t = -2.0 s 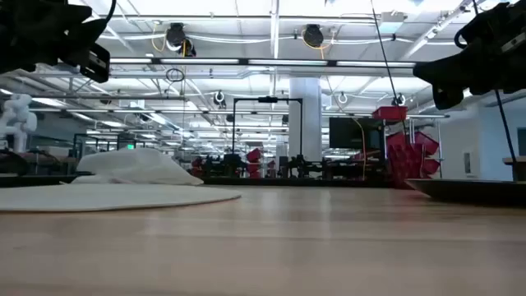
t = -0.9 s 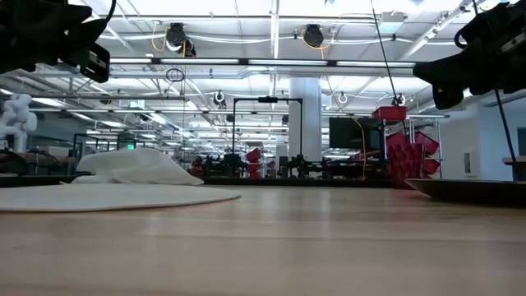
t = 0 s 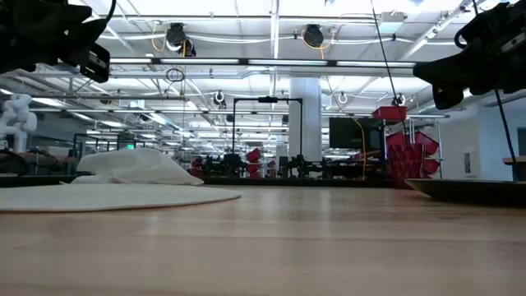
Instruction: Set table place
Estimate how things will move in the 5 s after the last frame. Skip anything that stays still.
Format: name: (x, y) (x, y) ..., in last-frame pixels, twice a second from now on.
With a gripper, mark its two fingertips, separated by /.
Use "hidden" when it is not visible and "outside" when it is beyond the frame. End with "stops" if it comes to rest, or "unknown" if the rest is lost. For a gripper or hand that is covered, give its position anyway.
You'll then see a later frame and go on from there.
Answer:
round cream placemat: (97, 197) (97, 197) (97, 197) (97, 197) (97, 197) (97, 197) (97, 197) (97, 197) (99, 197) (141, 198) (236, 197)
robot's left gripper: (101, 21)/(88, 12) (101, 21)/(88, 12) (101, 8)/(88, 1) outside outside (140, 55)/(135, 46) (153, 124)/(153, 117) (151, 158)/(154, 153) (163, 180)/(167, 179) (215, 192)/(219, 192) (294, 183)/(298, 183)
robot's right gripper: (413, 73)/(413, 73) (413, 73)/(413, 73) (413, 73)/(413, 73) (413, 73)/(413, 73) (413, 72)/(413, 72) (413, 51)/(413, 51) outside outside outside outside (339, 49)/(339, 49)

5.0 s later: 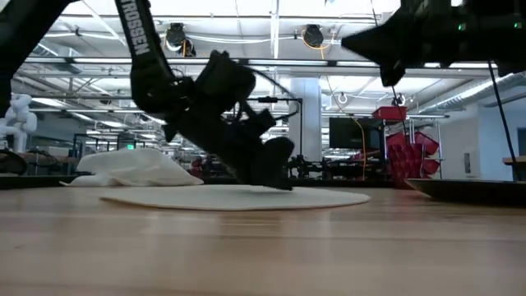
round cream placemat: (236, 197) (237, 197) (237, 197) (238, 197) (288, 199) (296, 199) stops
black plate: (480, 191) (480, 191) (480, 191) (480, 191) (480, 191) (480, 191) (480, 191) (480, 191) (480, 191) (478, 191) (473, 181)
robot's left gripper: (294, 183)/(298, 183) (265, 74)/(269, 72) (256, 57)/(258, 53) (250, 40)/(252, 36) (239, 42)/(240, 37) (232, 49)/(231, 44) (239, 82)/(240, 77) (254, 101)/(255, 97) stops
robot's right gripper: (339, 49)/(339, 49) (332, 112)/(332, 112) (281, 161)/(281, 161) (292, 196)/(292, 196) (334, 197)/(334, 197) (335, 172)/(335, 172) (408, 157)/(410, 159) (489, 165)/(485, 164) (508, 197)/(503, 188) (498, 208)/(493, 196) (493, 195)/(493, 194)

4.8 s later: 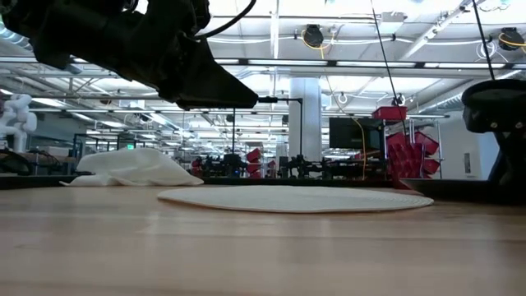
black plate: (476, 191) (468, 165) (387, 162) (306, 159) (290, 165) (291, 175) (292, 184) stops
robot's left gripper: (255, 102)/(256, 98) (255, 102)/(256, 99) (241, 123)/(241, 123) (203, 131)/(201, 131) (203, 129)/(201, 130) (206, 126)/(205, 127) (207, 124)/(206, 125) (205, 99)/(206, 99) (183, 82)/(187, 82) (167, 117)/(172, 118) (154, 138)/(160, 140)
robot's right gripper: (497, 202)/(495, 196) (470, 156)/(470, 155) (359, 125)/(359, 124) (306, 141)/(306, 141) (307, 184)/(306, 182) (308, 193)/(303, 181) (294, 85)/(292, 77) (350, 25)/(350, 26) (368, 86)/(370, 83) (362, 119)/(366, 117) (346, 114)/(352, 113)

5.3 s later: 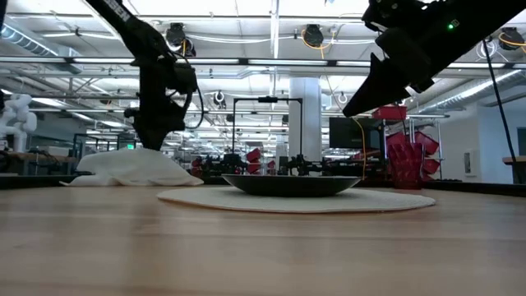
white cloth napkin: (134, 169) (132, 170) (131, 169) (130, 169) (130, 169) (130, 169) (130, 169) (152, 153) (181, 105) (205, 45) (255, 32)
robot's left gripper: (149, 154)/(155, 157) (147, 165)/(152, 168) (170, 142)/(175, 143) (159, 153)/(163, 156) (162, 159)/(167, 162) (163, 159)/(167, 163) (164, 162)/(164, 162) (184, 126)/(184, 126) outside outside outside
robot's right gripper: (345, 114)/(350, 113) (346, 116)/(351, 115) (345, 116)/(350, 116) (345, 117)/(351, 116) (344, 116)/(350, 116) (344, 116)/(350, 116) (344, 115)/(349, 115) (327, 97)/(333, 100) (302, 56)/(309, 61) (277, 3)/(285, 10) (270, 21)/(281, 11)

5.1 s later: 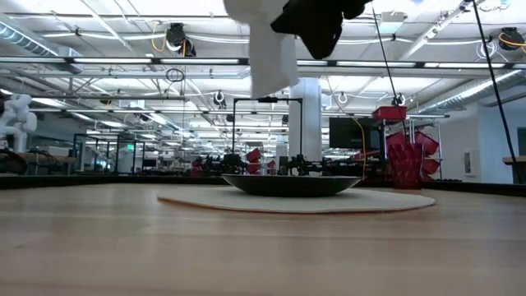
white cloth napkin: (265, 29) (242, 23) (247, 16) (246, 22) (251, 32) (250, 43) (245, 52) (241, 60) (251, 69) (267, 72) (275, 74)
robot's right gripper: (275, 29)/(285, 14) (264, 20)/(273, 5) outside outside/(245, 0) (238, 9)/(246, 10) (255, 6)/(255, 6) outside (265, 19)/(265, 19) outside outside outside

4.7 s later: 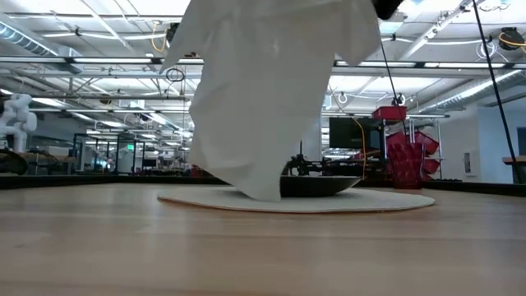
white cloth napkin: (270, 72) (279, 76) (283, 82) (286, 89) (286, 99) (277, 130) (298, 175) (287, 189) (281, 187) stops
robot's left gripper: outside outside (223, 26)/(223, 26) (228, 21)/(228, 21) outside (217, 44)/(217, 44) (225, 138)/(225, 138) (217, 141)/(217, 141) (211, 130)/(211, 130) stops
robot's right gripper: (343, 0)/(343, 1) outside (386, 36)/(386, 36) (378, 55)/(378, 55) outside (413, 8)/(413, 8) (400, 126)/(400, 126) (373, 142)/(371, 138) (364, 162)/(360, 156) (372, 188)/(368, 181) (359, 183)/(356, 176)

